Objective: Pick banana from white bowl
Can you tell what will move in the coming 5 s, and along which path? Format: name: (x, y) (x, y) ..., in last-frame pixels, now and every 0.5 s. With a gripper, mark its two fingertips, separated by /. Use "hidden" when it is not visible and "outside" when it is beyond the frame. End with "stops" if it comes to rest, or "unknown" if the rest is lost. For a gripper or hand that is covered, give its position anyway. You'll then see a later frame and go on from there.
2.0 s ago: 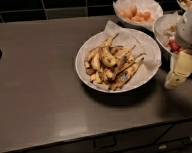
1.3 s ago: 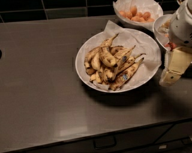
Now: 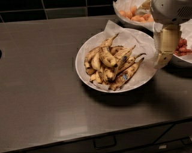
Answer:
robot gripper: (136, 12)/(157, 68) (121, 13)/(150, 61) (122, 12)/(149, 60) (113, 14)/(145, 58) (104, 16)/(140, 56) (100, 22)/(139, 57) (95, 27)/(135, 59) (94, 32)/(132, 60) (97, 38)/(127, 60) (98, 39)/(126, 60) (98, 40)/(124, 59)

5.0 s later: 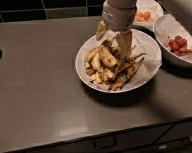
curved spotted banana: (107, 52) (107, 52) (107, 52) (107, 52) (107, 53) (103, 53) (97, 60) stops
spotted banana with blue sticker: (119, 63) (119, 63) (119, 63) (119, 63) (119, 63) (115, 61) (115, 62) (116, 63) (116, 62) stops
robot gripper: (98, 40)/(124, 59) (95, 39)/(121, 57) (93, 40)/(119, 58) (93, 42)/(118, 58) (95, 45)/(118, 59) (96, 46)/(111, 55) (91, 43)/(114, 57) (92, 43)/(115, 57) (93, 45)/(114, 57) (92, 43)/(114, 57) (90, 43)/(113, 57)

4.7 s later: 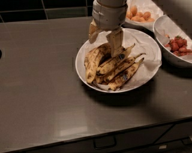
robot gripper: (91, 43)/(113, 57) (90, 43)/(112, 57) (90, 43)/(111, 56) (89, 43)/(109, 56) (89, 45)/(108, 57) (89, 46)/(109, 58) (89, 46)/(108, 58) (88, 46)/(108, 58) (90, 47)/(107, 58) (93, 49)/(105, 58) (96, 50)/(108, 59)

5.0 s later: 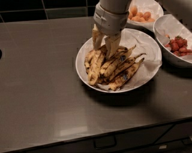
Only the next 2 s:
curved spotted banana: (98, 63) (107, 63) (113, 59) (119, 54) (124, 49)
spotted banana with blue sticker: (116, 63) (120, 68) (120, 70) (119, 70) (119, 71)
robot gripper: (96, 50)/(108, 59) (106, 49)/(117, 60) (114, 45)/(123, 59) (120, 40)/(128, 56) (126, 35)/(132, 53)

